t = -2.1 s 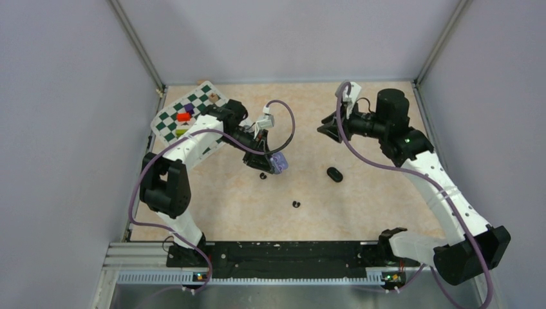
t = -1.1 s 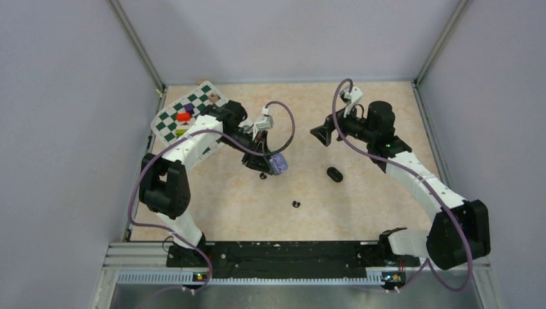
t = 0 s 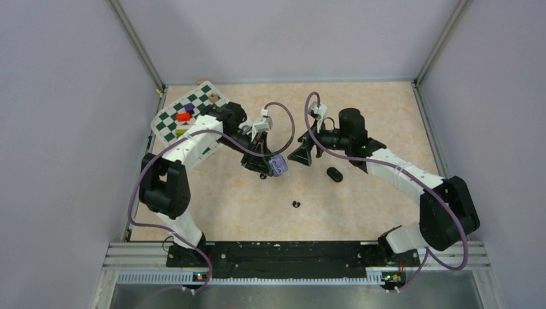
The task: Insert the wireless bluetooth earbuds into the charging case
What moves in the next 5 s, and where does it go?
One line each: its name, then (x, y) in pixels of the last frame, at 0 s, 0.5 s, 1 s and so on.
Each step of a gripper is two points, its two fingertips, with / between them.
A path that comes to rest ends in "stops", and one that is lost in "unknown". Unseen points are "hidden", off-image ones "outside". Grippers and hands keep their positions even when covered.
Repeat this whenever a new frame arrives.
lavender charging case: (278, 166) (278, 166) (278, 166) (277, 166) (275, 167) (277, 160) (281, 144) (295, 132) (301, 136) stops
robot's left gripper: (275, 170)/(273, 174) (275, 170)/(273, 174) (275, 170)/(273, 174) (275, 170)/(273, 174) (275, 170)/(273, 174) (276, 165)/(275, 169) (279, 147)/(282, 149) (294, 137)/(298, 136) (300, 143)/(304, 140) (299, 143)/(312, 136) (295, 138)/(310, 132)
robot's right gripper: (288, 156)/(297, 141) (289, 167)/(286, 151) (288, 152)/(298, 139) (283, 165)/(289, 150) (289, 170)/(285, 152) (312, 121)/(332, 109) (336, 114)/(358, 110) (337, 114)/(359, 111) (337, 114)/(359, 111) (336, 116)/(356, 114) (338, 119)/(359, 116)

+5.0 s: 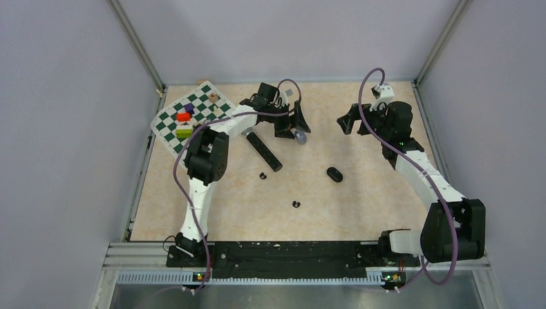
robot's left gripper: (295, 137)/(310, 131) (279, 113)/(294, 111) (230, 129)/(247, 145) (235, 150)/(249, 163) stops
robot's right gripper: (339, 119)/(360, 116) (341, 118)/(363, 112) (341, 143)/(359, 134) (331, 171)/(344, 161) (329, 178)/(338, 168) (335, 186)/(344, 168) (337, 174)/(349, 155) (332, 163)/(347, 149) (326, 168)/(336, 163) (321, 177)/(331, 172) (319, 184)/(327, 173)

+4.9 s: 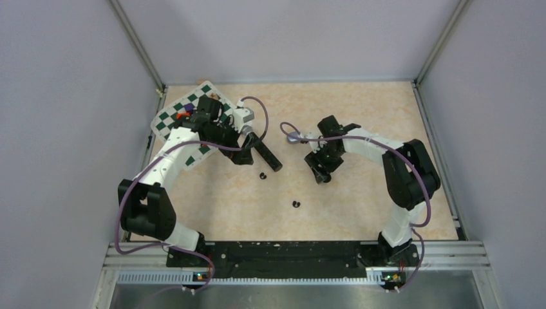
black charging case: (326, 174) hidden hidden hidden hidden hidden hidden hidden hidden (305, 149) (305, 156)
robot's left gripper: (239, 149)/(252, 162) (239, 149)/(252, 162) (239, 149)/(253, 162) (244, 135)/(258, 148) (296, 116)/(307, 127) (313, 134)/(322, 145) (314, 138)/(320, 145) (317, 143)/(319, 146) (317, 144)/(319, 147) (306, 147)/(307, 151) (298, 154)/(298, 159)
robot's right gripper: (318, 182)/(327, 173) (322, 182)/(328, 174) (323, 183)/(330, 173) (325, 170)/(329, 163) (317, 149)/(322, 139) (318, 146)/(323, 137) (319, 144)/(324, 135) (319, 146)/(324, 137) (314, 153)/(325, 134) (324, 158)/(335, 132) (319, 168)/(319, 152)

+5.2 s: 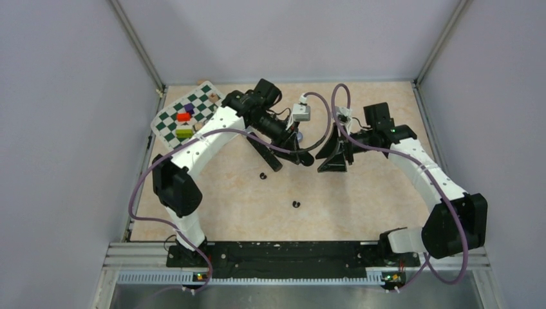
black charging case: (305, 159) (310, 165) (309, 165) (308, 162) (308, 158) (308, 156) (309, 154) (309, 155) (304, 151) (287, 136) (267, 133)
robot's left gripper: (301, 158)/(300, 162) (305, 163)/(304, 168) (305, 164)/(304, 168) (306, 160)/(304, 173) (309, 159)/(308, 170) (309, 157)/(309, 166) (310, 157)/(310, 161) (310, 157)/(310, 161) (310, 159)/(309, 163) (300, 153)/(300, 157) (256, 134)/(257, 138)
robot's right gripper: (317, 168)/(316, 157) (316, 169)/(315, 160) (311, 169)/(311, 164) (313, 167)/(312, 162) (312, 157)/(312, 153) (311, 155)/(312, 151) (311, 156)/(311, 153) (314, 159)/(313, 152) (320, 154)/(320, 148) (324, 150)/(328, 137) (312, 173)/(313, 159)

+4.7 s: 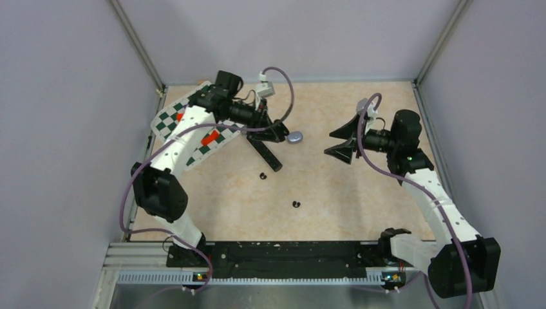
black charging case: (281, 131) (255, 136) (250, 137) (250, 138) (250, 138) (250, 138) (250, 138) (264, 137) (283, 144) (289, 147) (289, 148)
black earbud: (296, 204) (296, 204) (296, 204) hidden hidden hidden hidden (302, 134) (299, 143) (297, 147) (296, 149)
robot's left gripper: (279, 136)/(280, 140) (251, 141)/(253, 145) (251, 144)/(252, 147) (251, 144)/(253, 148) (252, 144)/(253, 148) (252, 145)/(253, 148) (252, 145)/(253, 148) (263, 148)/(263, 152) (282, 147)/(282, 151) (290, 151)/(289, 155) (290, 153)/(289, 157)
robot's right gripper: (324, 150)/(329, 135) (305, 188)/(305, 175) (300, 204)/(298, 197) (299, 213)/(297, 207) (298, 212)/(296, 205) (295, 208)/(294, 202) (293, 198)/(293, 197) (303, 150)/(304, 148) (300, 140)/(300, 139) (301, 144)/(301, 143) (298, 145)/(298, 144)

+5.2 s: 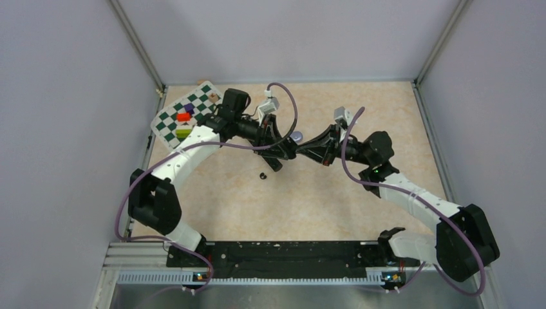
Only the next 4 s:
black charging case: (288, 149) (288, 149) (288, 149) (287, 149) (280, 149) (258, 144) (245, 148) (242, 149) (235, 148)
black earbud: (295, 149) (293, 150) (291, 152) (290, 153) (284, 152) (261, 147) (249, 152) (245, 153) (239, 151)
robot's left gripper: (290, 153)/(289, 157) (290, 153)/(289, 157) (289, 153)/(288, 157) (288, 153)/(287, 158) (283, 151)/(282, 156) (259, 143)/(259, 148) (246, 156)/(248, 161) (243, 153)/(245, 158) (237, 151)/(239, 156)
robot's right gripper: (296, 148)/(296, 147) (294, 149)/(295, 148) (292, 151)/(293, 148) (297, 149)/(298, 143) (301, 150)/(303, 135) (298, 150)/(307, 131) (295, 158)/(304, 140) (283, 172)/(289, 154) (261, 175)/(261, 154)

